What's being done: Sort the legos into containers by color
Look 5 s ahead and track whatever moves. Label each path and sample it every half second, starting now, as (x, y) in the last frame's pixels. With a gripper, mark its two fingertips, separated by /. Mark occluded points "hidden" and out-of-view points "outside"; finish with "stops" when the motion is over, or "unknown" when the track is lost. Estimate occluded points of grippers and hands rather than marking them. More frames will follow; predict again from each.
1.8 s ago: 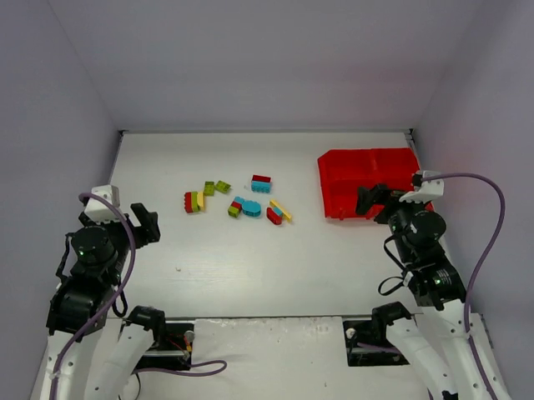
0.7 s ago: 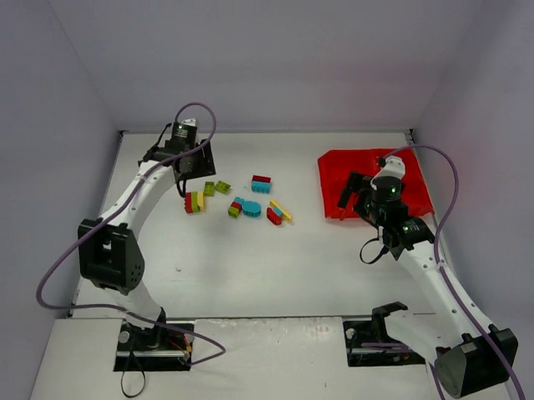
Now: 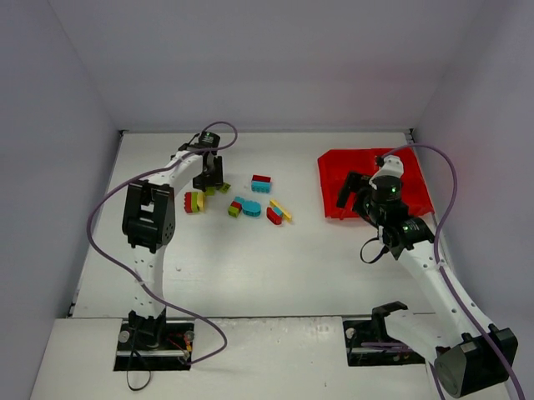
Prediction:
lime green square brick: (209, 188) (208, 188) hidden (259, 177) hidden (275, 194) hidden hidden (328, 183) (335, 192) (343, 202)
robot's left gripper: (207, 190)/(218, 189) (202, 191)/(214, 191) (205, 187)/(212, 187) (241, 170)/(247, 176) (264, 185)/(268, 193) (268, 191)/(273, 199) (266, 190)/(270, 198) (265, 189)/(270, 198) (236, 181)/(258, 199) (219, 198)/(242, 212) (212, 203)/(235, 211)
robot's right gripper: (339, 193)/(370, 199) (337, 193)/(368, 199) (334, 195)/(363, 199) (305, 181)/(327, 181) (271, 183)/(290, 180) (266, 184)/(280, 182) (267, 187)/(278, 186) (269, 188)/(273, 187) (318, 179)/(324, 180) (347, 188)/(353, 190) (341, 186)/(358, 190)

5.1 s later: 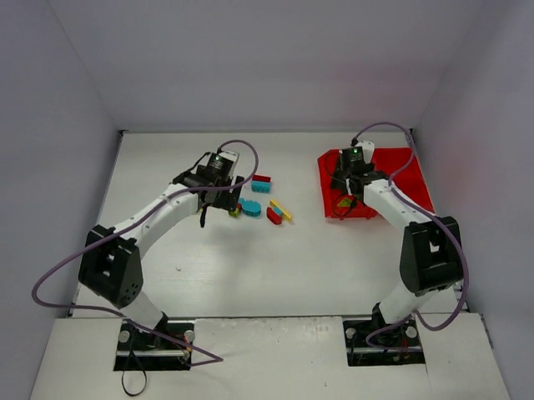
lime green square brick: hidden (223, 187) hidden hidden (273, 183) (279, 192) hidden hidden (336, 186) (339, 198) hidden
robot's left gripper: (207, 198)/(231, 205) (211, 184)/(233, 189) (216, 188)/(228, 191) (228, 183)/(237, 188) (266, 177)/(273, 190) (273, 184)/(279, 198) (273, 181)/(279, 195) (264, 174)/(279, 198) (229, 191)/(251, 205) (203, 190)/(228, 197) (189, 188)/(215, 192)
robot's right gripper: (338, 184)/(356, 188) (335, 174)/(353, 178) (329, 182)/(347, 185) (317, 187)/(335, 188) (284, 180)/(302, 176) (274, 181)/(289, 177) (274, 182)/(282, 180) (286, 175)/(292, 175) (339, 180)/(346, 182) (341, 188)/(359, 193) (277, 197)/(295, 185)

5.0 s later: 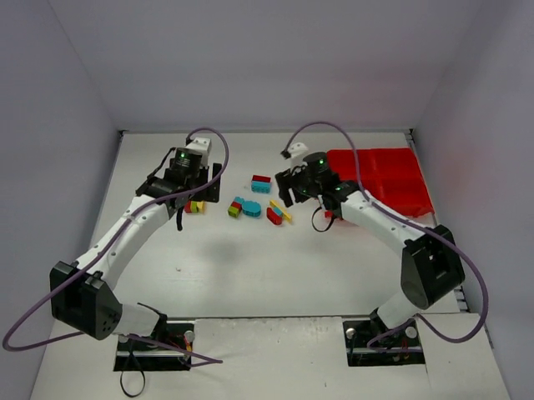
teal oval brick: (251, 208) (251, 208) (250, 209) hidden hidden hidden (353, 168) hidden hidden hidden hidden
small teal brick: (239, 201) (239, 201) (239, 201) (239, 201) (239, 201) (239, 201) (239, 201) hidden hidden hidden (270, 198)
robot's left gripper: (190, 188)/(216, 191) (186, 188)/(212, 191) (186, 188)/(212, 190) (186, 188)/(212, 190) (187, 187)/(213, 190) (188, 188)/(215, 191) (193, 190)/(218, 193) (214, 204)/(237, 210) (225, 206)/(245, 213) (234, 207)/(241, 210) (259, 198)/(264, 204)
robot's right gripper: (282, 194)/(300, 184) (248, 214)/(260, 195) (247, 217)/(256, 203) (257, 205)/(264, 196) (329, 152)/(342, 151) (345, 163)/(357, 165) (339, 157)/(359, 159) (328, 158)/(348, 160) (316, 188)/(334, 189) (313, 190)/(331, 191) (289, 189)/(305, 188)

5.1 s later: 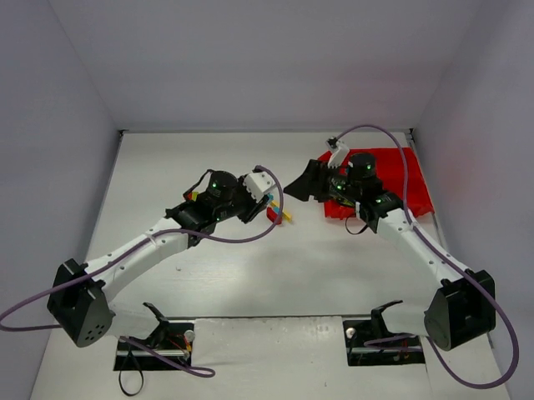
small teal brick: (270, 198) hidden hidden (311, 170) hidden (333, 167) hidden hidden hidden hidden hidden
robot's right gripper: (285, 189)/(301, 189) (269, 197)/(283, 196) (266, 199)/(271, 199) (303, 177)/(310, 178) (335, 151)/(344, 153) (332, 155)/(351, 156) (281, 169)/(295, 166) (258, 195)/(269, 191) (255, 204)/(265, 200) (254, 206)/(262, 202) (255, 206)/(260, 204)

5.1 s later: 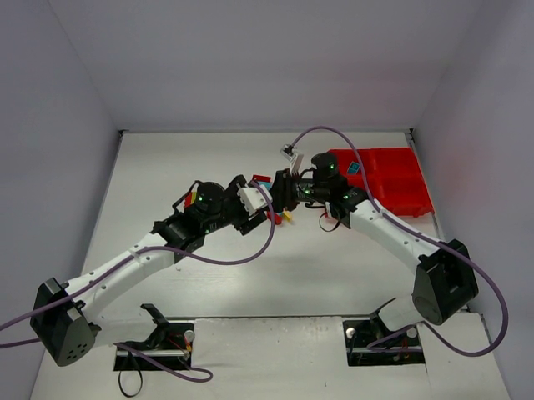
small red brick: hidden hidden hidden hidden (295, 186) (334, 169) hidden hidden hidden (406, 194) (406, 194)
robot's left gripper: (252, 193)/(264, 214) (250, 192)/(262, 212) (254, 194)/(264, 213) (258, 201)/(263, 210) (258, 202)/(263, 210) (258, 200)/(264, 208) (260, 199)/(265, 206) (261, 200)/(267, 208) stops
robot's right gripper: (256, 206)/(260, 204) (263, 201)/(267, 199) (263, 201)/(267, 199) (263, 202)/(267, 200) (296, 183)/(300, 184) (361, 168)/(369, 171) (402, 177)/(411, 182) (389, 178)/(407, 189) (295, 175)/(310, 173) (263, 200)/(274, 195) (260, 204)/(265, 202)

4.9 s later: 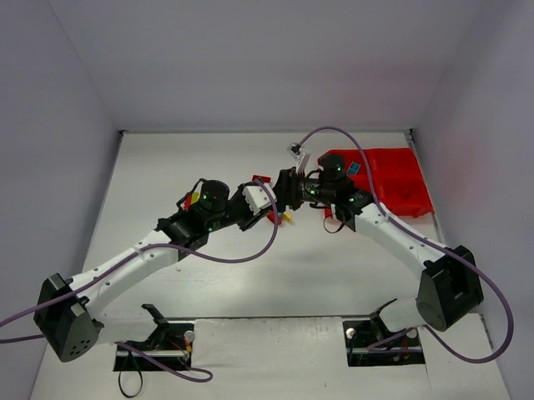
small lime green brick: hidden (309, 184) hidden (359, 195) (359, 194) hidden hidden hidden hidden hidden (359, 194)
long red studded brick: (188, 202) (188, 202) hidden (188, 202) (188, 202) (188, 202) (188, 202) (202, 192) (218, 180) (239, 176) (247, 176)
long lime green brick: (194, 202) (194, 202) hidden (194, 202) (194, 202) (194, 202) (194, 202) hidden hidden (252, 177) (253, 178)
yellow curved brick: hidden (201, 201) hidden (201, 201) (201, 201) (201, 201) (201, 201) (216, 193) (232, 185) (253, 181) (259, 181)
robot's left gripper: (264, 201)/(269, 210) (257, 196)/(269, 215) (245, 187)/(263, 201) (208, 182)/(231, 187) (179, 190)/(202, 190) (182, 203)/(204, 203) (182, 204)/(202, 201) (189, 206)/(206, 204) (205, 191)/(222, 192) (239, 181)/(254, 188) (245, 181)/(260, 190)
robot's right gripper: (258, 204)/(266, 200) (275, 197)/(281, 196) (330, 172)/(339, 173) (338, 180)/(356, 183) (331, 173)/(350, 174) (325, 186)/(342, 187) (323, 186)/(340, 187) (318, 189)/(335, 189) (290, 194)/(306, 193) (262, 187)/(276, 185) (254, 183)/(266, 182)

